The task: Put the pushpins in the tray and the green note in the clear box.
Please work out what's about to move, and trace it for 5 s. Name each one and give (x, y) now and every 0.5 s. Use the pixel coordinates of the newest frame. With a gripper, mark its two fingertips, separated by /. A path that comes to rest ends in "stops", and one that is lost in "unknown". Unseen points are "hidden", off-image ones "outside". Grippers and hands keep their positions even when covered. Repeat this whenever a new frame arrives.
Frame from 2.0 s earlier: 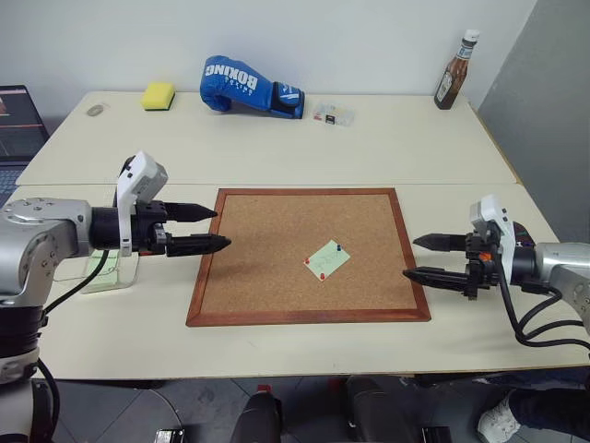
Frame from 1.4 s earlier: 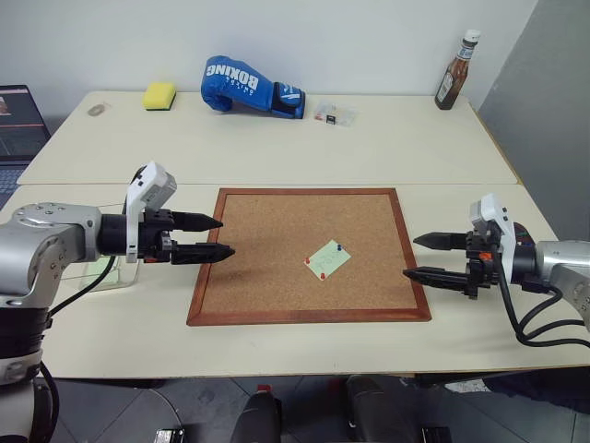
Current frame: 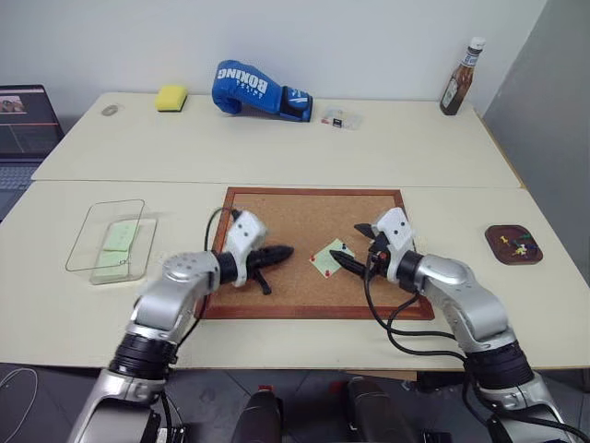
blue pushpin: (344, 246) (345, 247) (345, 247) hidden hidden hidden hidden hidden hidden hidden (501, 236)
right gripper: (354, 226)/(329, 251) (348, 234)/(328, 254) (341, 234)/(332, 243) (339, 223)/(336, 227) (429, 202)/(427, 204) (490, 227)/(488, 230) (500, 232)/(497, 236) (501, 230)/(497, 236) (505, 227)/(490, 235) (492, 224)/(465, 239) (362, 247)/(345, 278)

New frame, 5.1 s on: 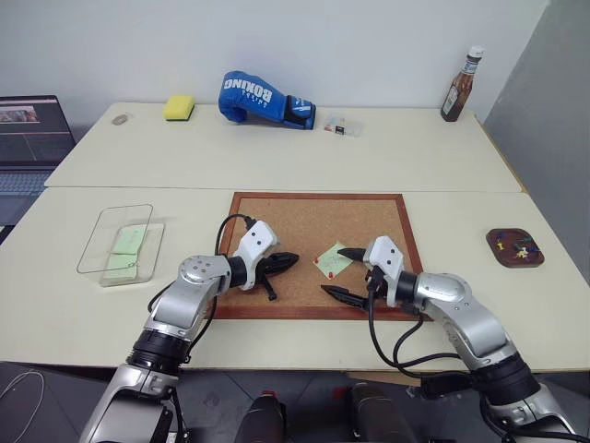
red pushpin: (331, 275) (331, 275) hidden hidden hidden hidden hidden hidden (510, 245) stops
right gripper: (336, 251)/(321, 286) (322, 259)/(311, 281) (320, 266)/(318, 273) (331, 248)/(329, 252) (415, 217)/(413, 220) (515, 222)/(512, 225) (499, 239)/(495, 243) (442, 236)/(432, 252) (385, 234)/(368, 260) (330, 242)/(314, 273) (310, 250)/(300, 272)

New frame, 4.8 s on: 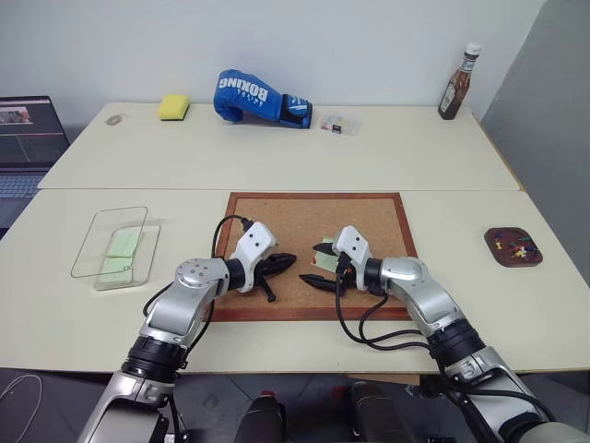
green note: (329, 254) (329, 254) (329, 253) (336, 208) (350, 194) (345, 190) (341, 189) (337, 198) (333, 210) (372, 218) (413, 237)
left gripper: (296, 256)/(297, 258) (294, 256)/(295, 258) (294, 256)/(295, 258) (297, 251)/(300, 255) (309, 230)/(321, 238) (322, 208)/(343, 213) (324, 200)/(345, 201) (327, 202)/(341, 204) (330, 207)/(336, 209) (372, 212)/(375, 214) (416, 231)/(418, 233)
right gripper: (313, 247)/(299, 276) (306, 255)/(301, 266) (307, 256)/(306, 259) (312, 204)/(310, 207) (328, 175)/(326, 178) (321, 171)/(320, 174) (317, 173)/(315, 177) (329, 172)/(327, 175) (346, 169)/(344, 172) (485, 193)/(482, 196) (523, 222)/(520, 225)

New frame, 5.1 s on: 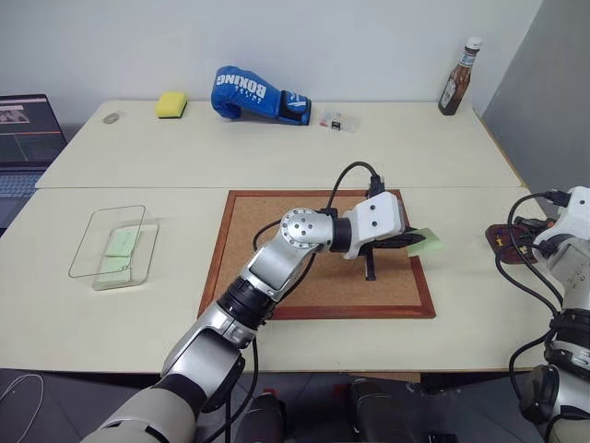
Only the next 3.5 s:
green note: (420, 242) (422, 234) (425, 234) (423, 234) (420, 225) (234, 205) (93, 207) (136, 249)
left gripper: (424, 235)/(426, 238) (425, 228)/(428, 231) (427, 226)/(430, 229) (425, 226)/(428, 229) (420, 219)/(423, 221) (232, 202)/(235, 204) (88, 208)/(92, 208) (92, 241)/(129, 234)
right gripper: (522, 227)/(519, 230) (518, 233)/(515, 235) (520, 232)/(511, 236) (530, 232)/(508, 239) (535, 227)/(509, 234) (413, 201)/(390, 224) (314, 179)/(294, 215) (326, 179)/(304, 213)

